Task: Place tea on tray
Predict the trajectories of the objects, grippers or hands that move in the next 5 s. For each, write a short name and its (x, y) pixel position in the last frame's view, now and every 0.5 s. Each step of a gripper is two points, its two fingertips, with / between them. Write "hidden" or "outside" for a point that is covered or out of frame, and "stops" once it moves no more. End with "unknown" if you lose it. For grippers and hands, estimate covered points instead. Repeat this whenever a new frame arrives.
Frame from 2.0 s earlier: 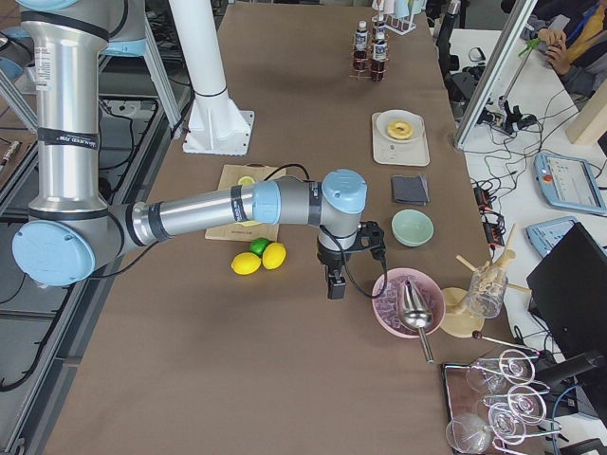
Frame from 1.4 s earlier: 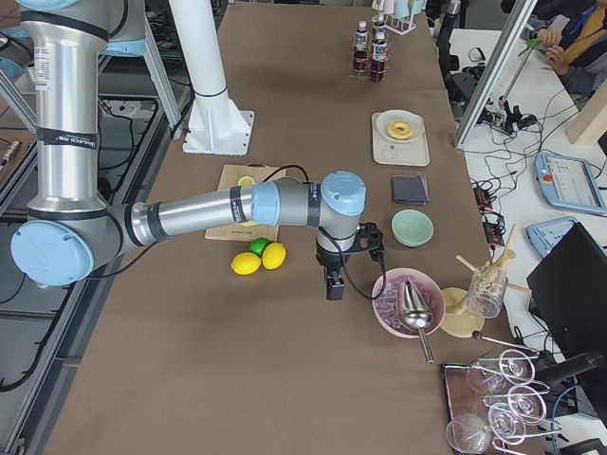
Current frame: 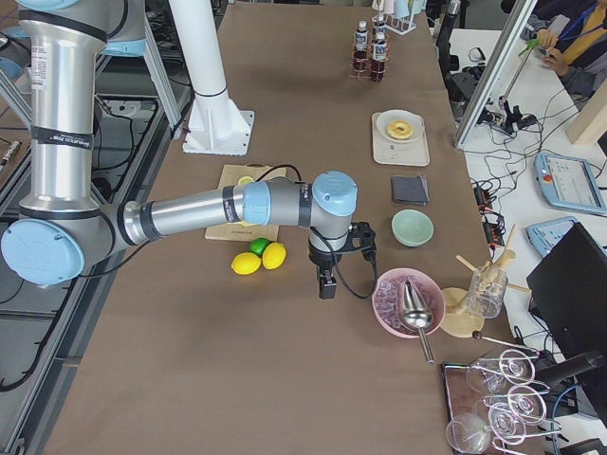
tea bottle with white cap: (360, 48) (360, 48) (360, 48) (360, 48) (360, 48) (360, 48) (360, 48) (361, 46) (362, 37) (363, 27) (361, 17)
robot's left gripper: outside outside outside (347, 5)/(344, 13) (355, 12)/(352, 20) (361, 19)/(358, 27) (363, 22)/(360, 30) (363, 26)/(362, 29) (364, 24)/(363, 26) (368, 9)/(367, 12) outside
robot's right gripper: (318, 264)/(324, 296) (316, 262)/(321, 293) (315, 261)/(320, 292) (309, 260)/(314, 292) stops

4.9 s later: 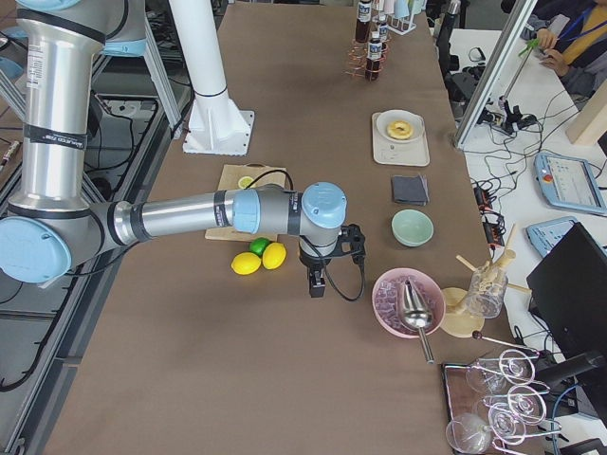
tea bottle with white cap: (363, 20) (354, 9) (343, 22) (333, 41) (328, 66) (323, 92) (320, 108) (319, 114) stops
robot's left gripper: outside/(365, 0) outside outside (338, 15)/(338, 18) (330, 43)/(331, 46) (325, 70)/(326, 75) (325, 87)/(326, 92) (322, 93)/(322, 98) (319, 95)/(320, 100) (320, 95)/(321, 100) (320, 91)/(321, 102)

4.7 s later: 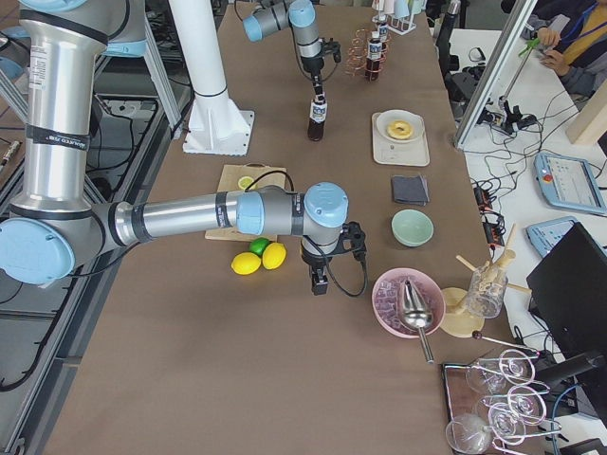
robot's left gripper: (320, 95)/(321, 100) (319, 86)/(320, 98) (318, 66)/(320, 78) (322, 44)/(322, 55) (332, 33)/(330, 43) (338, 16)/(335, 26) (338, 10)/(335, 20) (339, 5)/(337, 15) stops
robot's right gripper: (310, 257)/(316, 288) (315, 252)/(322, 283) (336, 215)/(341, 242) (343, 159)/(345, 182) (318, 116)/(316, 137) (305, 90)/(301, 108) (311, 87)/(308, 102) (315, 90)/(314, 102) (316, 91)/(316, 102) stops

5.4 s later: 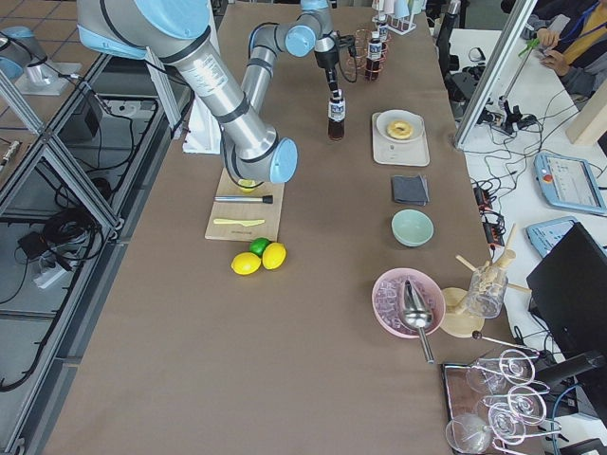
tea bottle with white cap: (337, 116) (375, 128) (409, 138) stops
robot's left gripper: outside/(334, 9) outside outside outside outside outside outside outside outside stops
robot's right gripper: (337, 93)/(337, 98) (387, 98)/(388, 103) (414, 114)/(416, 119) (415, 114)/(417, 119) (414, 104)/(417, 117) (406, 117)/(412, 135) (378, 186)/(388, 210) (342, 251)/(354, 280) (324, 274)/(334, 307) (323, 276)/(330, 311) (325, 271)/(333, 307)

